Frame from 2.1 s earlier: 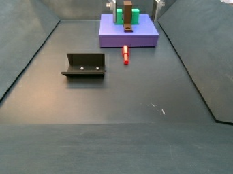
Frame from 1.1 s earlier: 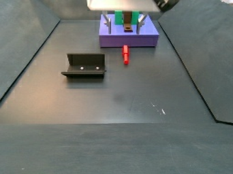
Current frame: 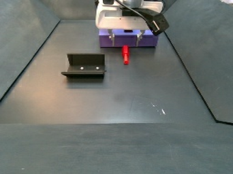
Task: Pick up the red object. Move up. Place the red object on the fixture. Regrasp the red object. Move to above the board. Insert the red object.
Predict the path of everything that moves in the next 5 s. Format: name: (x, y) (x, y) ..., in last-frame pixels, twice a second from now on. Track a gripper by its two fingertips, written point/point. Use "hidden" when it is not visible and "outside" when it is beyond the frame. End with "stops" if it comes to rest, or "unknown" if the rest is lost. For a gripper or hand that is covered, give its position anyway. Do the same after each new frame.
red peg: (126, 54) (126, 54) (126, 54) (126, 54) (126, 54) (126, 55) (127, 55) (128, 56) (129, 48) (122, 42) (114, 34)
gripper: (113, 44)/(134, 45) (111, 44)/(132, 45) (112, 46)/(133, 46) (113, 47)/(134, 47) (114, 49)/(135, 49) (120, 49)/(129, 49) (119, 50)/(129, 50) (121, 51)/(130, 51) (121, 44)/(131, 44) (119, 37)/(129, 38) (107, 27)/(119, 27)

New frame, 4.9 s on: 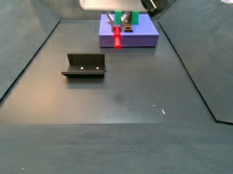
red peg: (117, 37) (103, 22) (92, 23) (85, 41) (80, 53) (83, 56) stops
gripper: (110, 30)/(122, 31) (96, 12)/(108, 13) (84, 11)/(97, 12) (77, 26)/(90, 27) (74, 41)/(86, 42) (76, 44)/(88, 45) (78, 46)/(89, 47) (77, 46)/(89, 47) (69, 43)/(95, 45) (65, 31)/(94, 32) (66, 38)/(93, 38)

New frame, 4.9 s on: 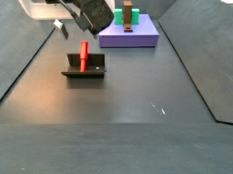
gripper: (66, 36)/(94, 36) (65, 44)/(91, 43) (64, 50)/(91, 50) (64, 56)/(91, 58) (58, 52)/(86, 55) (62, 43)/(90, 46) (66, 45)/(93, 50) (68, 46)/(94, 50) (70, 48)/(95, 51) (69, 51)/(95, 54) (69, 49)/(94, 53)

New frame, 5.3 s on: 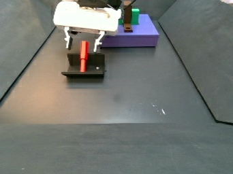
gripper: (69, 49)/(94, 52) (75, 50)/(86, 51) (77, 48)/(88, 50) (77, 50)/(88, 51) (71, 21)/(84, 22) outside outside outside outside outside outside

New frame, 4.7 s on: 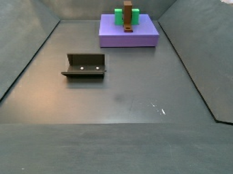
red peg: hidden hidden (129, 4) (126, 12) (126, 11) (127, 11) (128, 14) (129, 18) (130, 20) (129, 23) (129, 24)
gripper: outside outside outside (121, 7)/(131, 8) (120, 7)/(130, 8) (121, 5)/(131, 6) (122, 7)/(133, 7) (123, 14)/(132, 14) (124, 15)/(134, 15) (123, 18)/(133, 17) (122, 21)/(131, 20)

